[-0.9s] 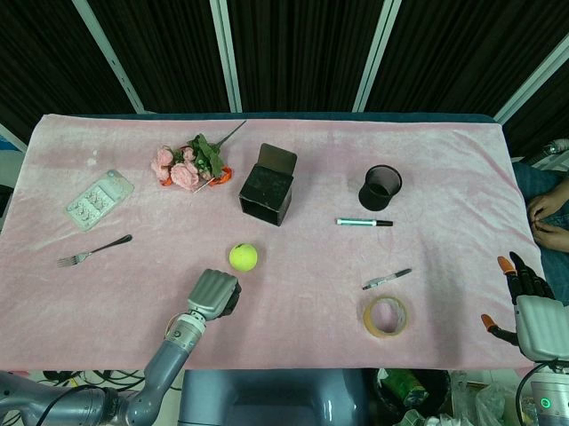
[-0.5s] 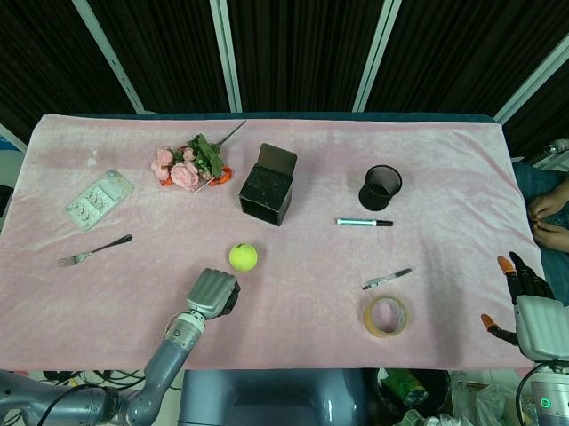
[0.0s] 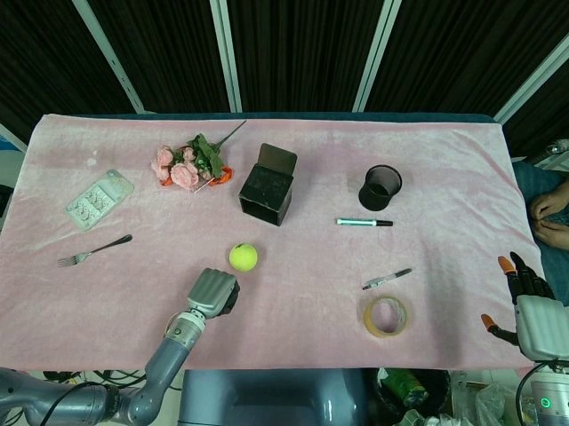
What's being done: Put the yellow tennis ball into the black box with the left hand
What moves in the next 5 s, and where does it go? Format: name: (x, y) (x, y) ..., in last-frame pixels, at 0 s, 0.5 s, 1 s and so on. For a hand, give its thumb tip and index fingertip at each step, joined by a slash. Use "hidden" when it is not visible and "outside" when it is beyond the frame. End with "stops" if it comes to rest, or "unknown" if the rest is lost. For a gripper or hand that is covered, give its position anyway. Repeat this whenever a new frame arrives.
yellow tennis ball: (244, 257) (244, 257) (245, 255) (248, 247) (252, 228) (258, 214) (261, 202) (262, 199) (262, 196) stops
left robot hand: (236, 284)/(228, 289) (238, 281)/(230, 287) (242, 273)/(234, 278) (246, 262)/(238, 267) (252, 245)/(244, 250) (257, 229)/(250, 233) (267, 221)/(262, 216) (268, 221)/(265, 210) (269, 222)/(267, 206) (268, 224)/(267, 206) (266, 229)/(264, 208)

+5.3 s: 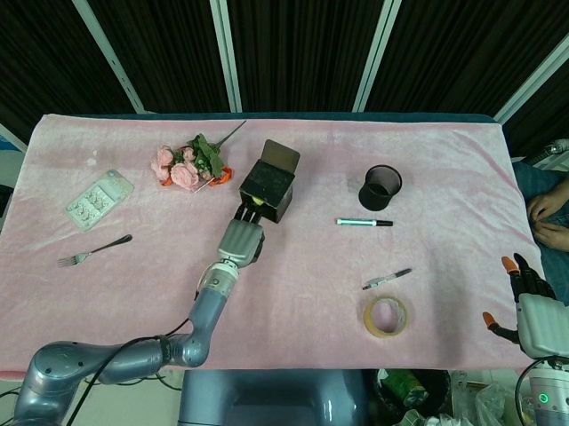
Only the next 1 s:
left robot hand: (263, 234)/(261, 209) (221, 241)/(226, 215) (136, 295)/(140, 232)

